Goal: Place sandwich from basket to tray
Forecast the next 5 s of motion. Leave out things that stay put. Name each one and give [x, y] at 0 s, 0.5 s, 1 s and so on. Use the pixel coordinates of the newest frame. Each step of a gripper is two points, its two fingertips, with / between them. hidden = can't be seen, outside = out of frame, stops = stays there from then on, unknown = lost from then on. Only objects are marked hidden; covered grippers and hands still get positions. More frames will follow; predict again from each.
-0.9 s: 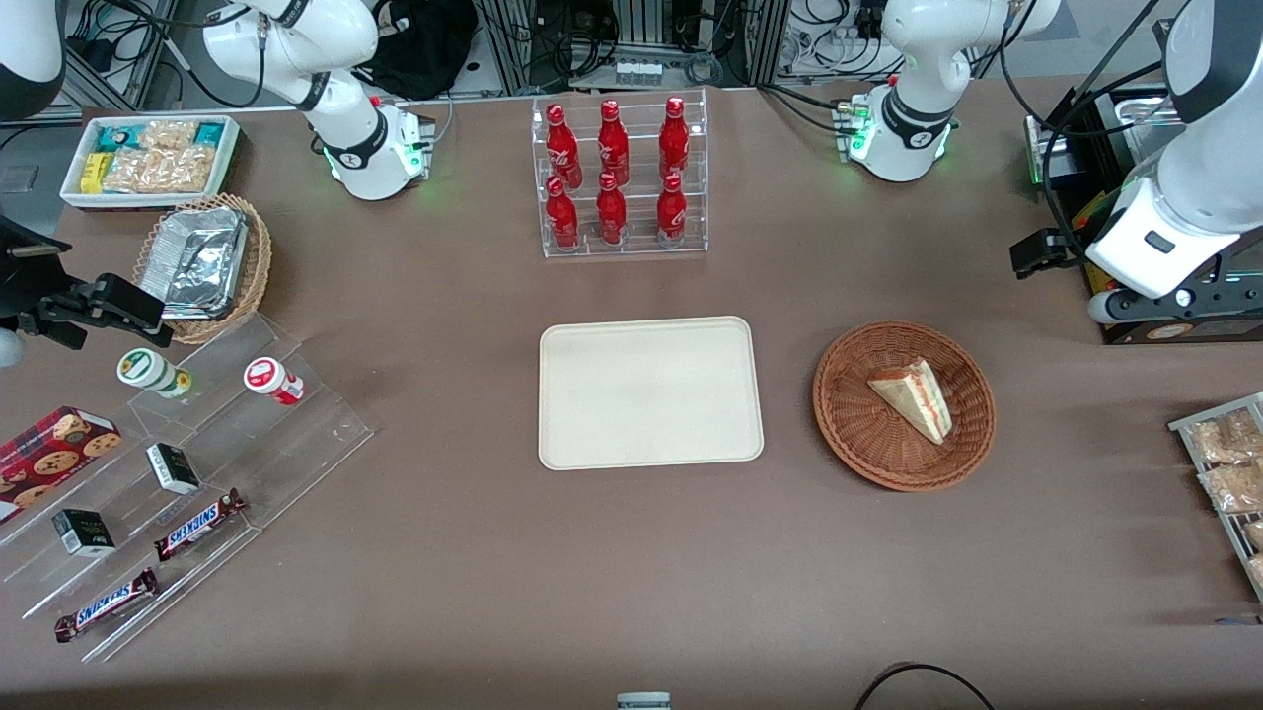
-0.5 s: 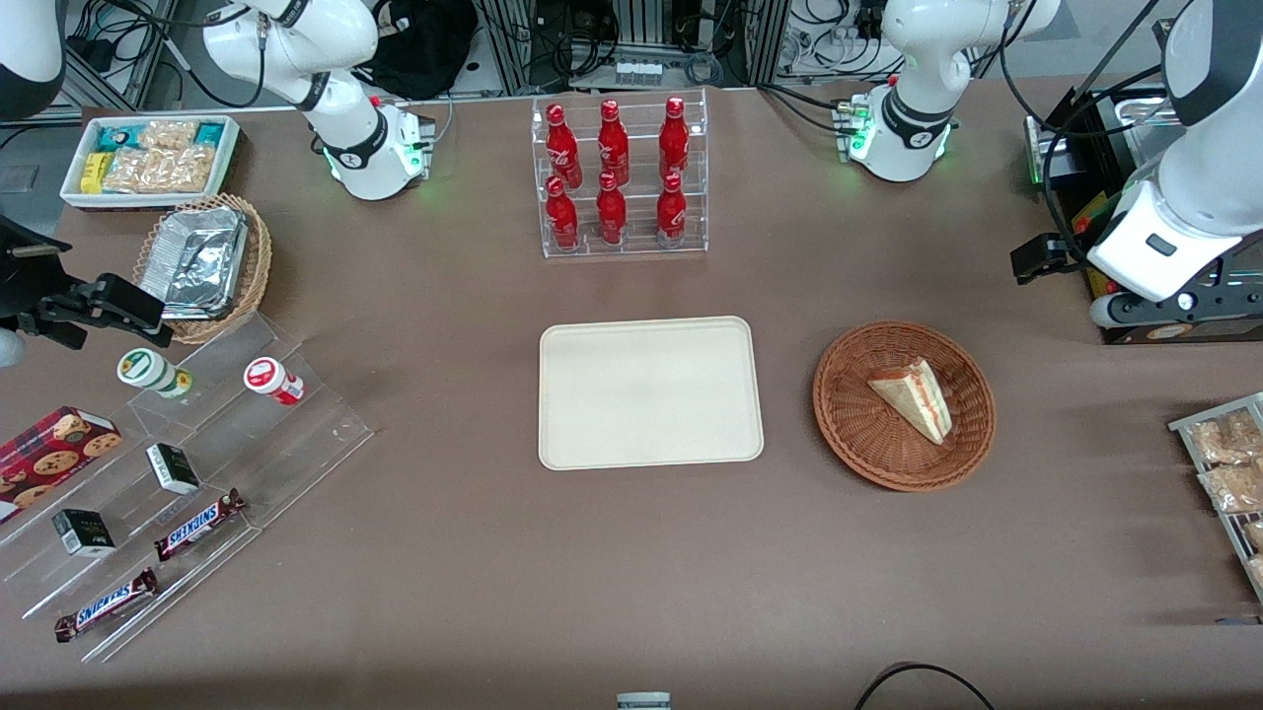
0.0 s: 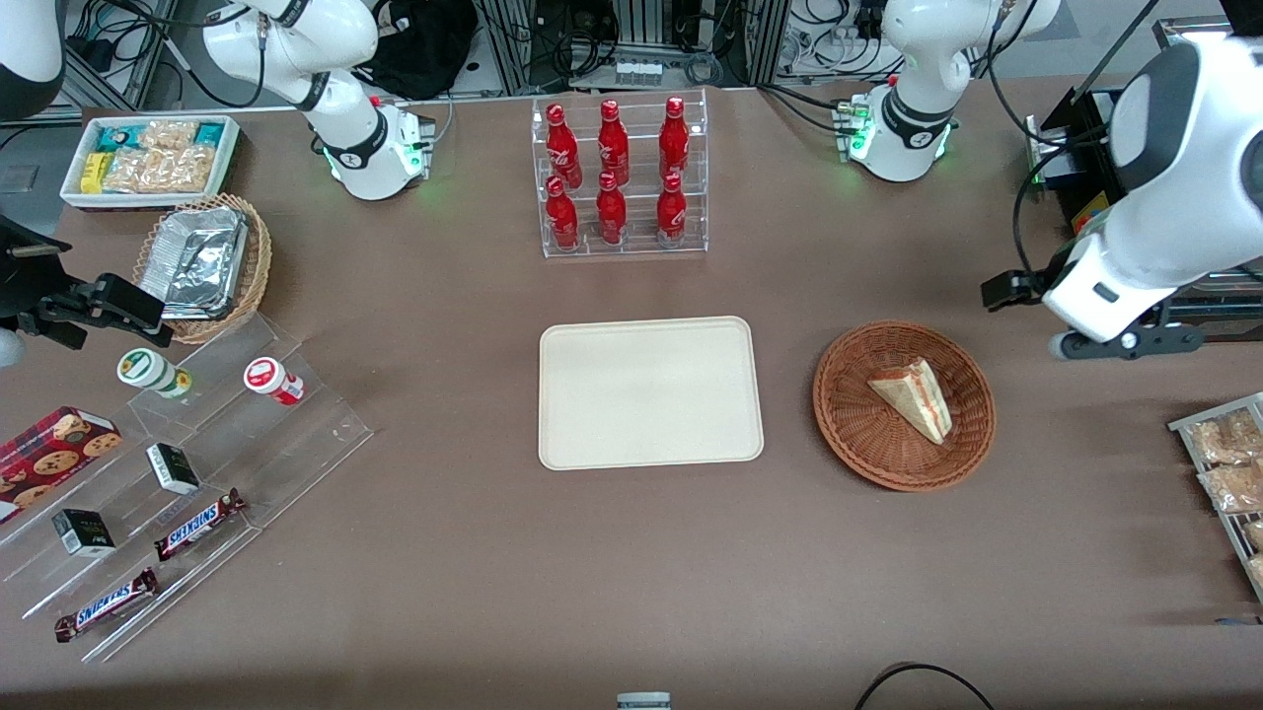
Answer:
triangular sandwich: [914, 396] [914, 396] [914, 396] [914, 396] [914, 396] [914, 396] [882, 402] [849, 407] [798, 408] [730, 402] [661, 397]
gripper: [993, 305]/[1067, 299] [948, 336]/[1013, 332] [924, 363]/[981, 353] [909, 395]/[949, 362] [903, 398]/[935, 358] [899, 393]/[922, 362] [911, 392]/[916, 385] [868, 377]/[875, 372] [768, 383]/[777, 381] [678, 383]/[685, 381] [648, 369]/[656, 367]

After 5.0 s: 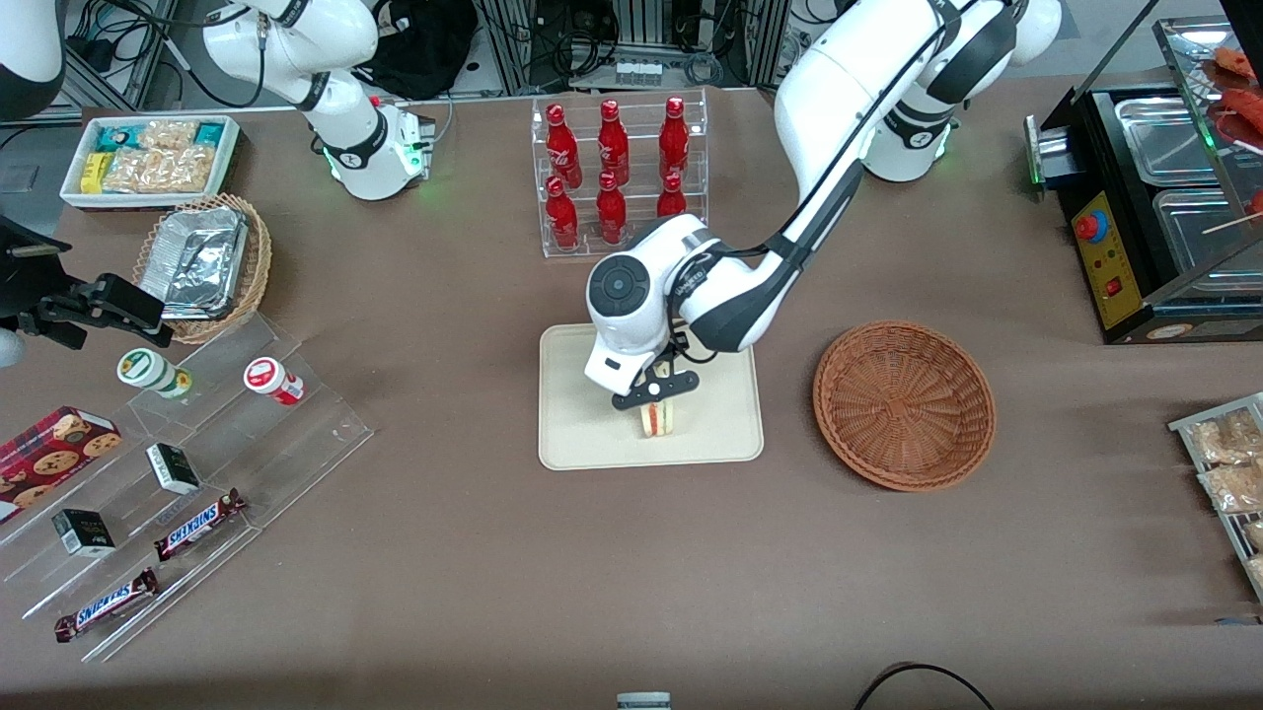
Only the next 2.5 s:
gripper: [647, 368]/[655, 366] [643, 366]/[652, 363] [620, 373]/[664, 360] [670, 374]/[730, 353] [774, 404]/[833, 376] [888, 391]/[952, 368]

